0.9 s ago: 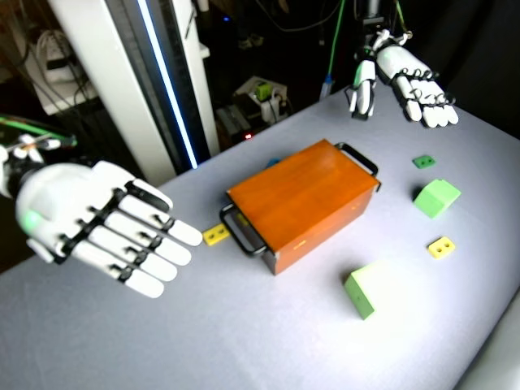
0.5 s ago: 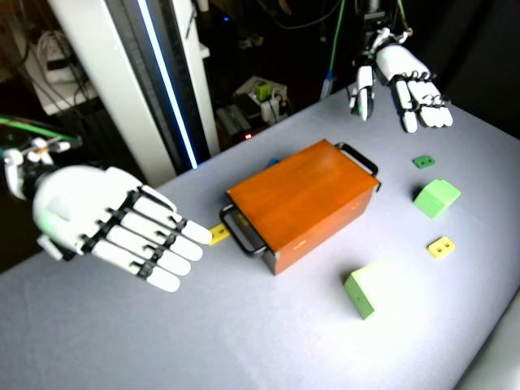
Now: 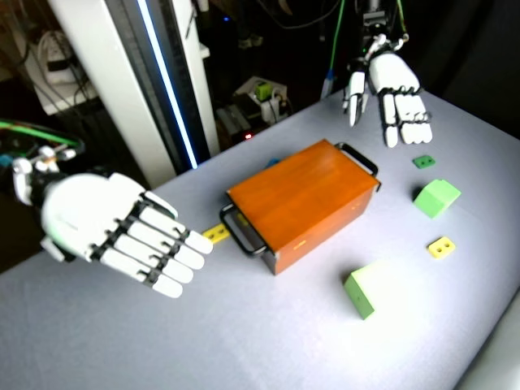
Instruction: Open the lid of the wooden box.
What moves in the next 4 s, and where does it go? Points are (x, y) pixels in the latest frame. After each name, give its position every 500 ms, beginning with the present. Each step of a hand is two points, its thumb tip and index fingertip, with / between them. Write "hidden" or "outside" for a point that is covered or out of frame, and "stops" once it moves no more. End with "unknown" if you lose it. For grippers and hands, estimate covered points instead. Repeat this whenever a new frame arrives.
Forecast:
wooden box with hinged lid and black handles: (302, 204) (302, 204) (302, 204) (302, 204) (303, 202) (309, 195) (328, 227) (335, 241) (335, 241)
left white robot hand: (176, 216)/(210, 248) (178, 225)/(214, 258) (194, 222)/(233, 252) (201, 217)/(238, 259) (203, 215)/(240, 260) (207, 207)/(245, 254) (218, 218)/(259, 254) (219, 220)/(264, 249) (206, 195)/(247, 213)
right white robot hand: (352, 125)/(392, 145) (342, 132)/(378, 158) (332, 134)/(366, 162) (331, 135)/(364, 163) (334, 134)/(368, 162) (337, 128)/(374, 153) (359, 139)/(403, 155) (368, 140)/(418, 147) (363, 114)/(424, 117)

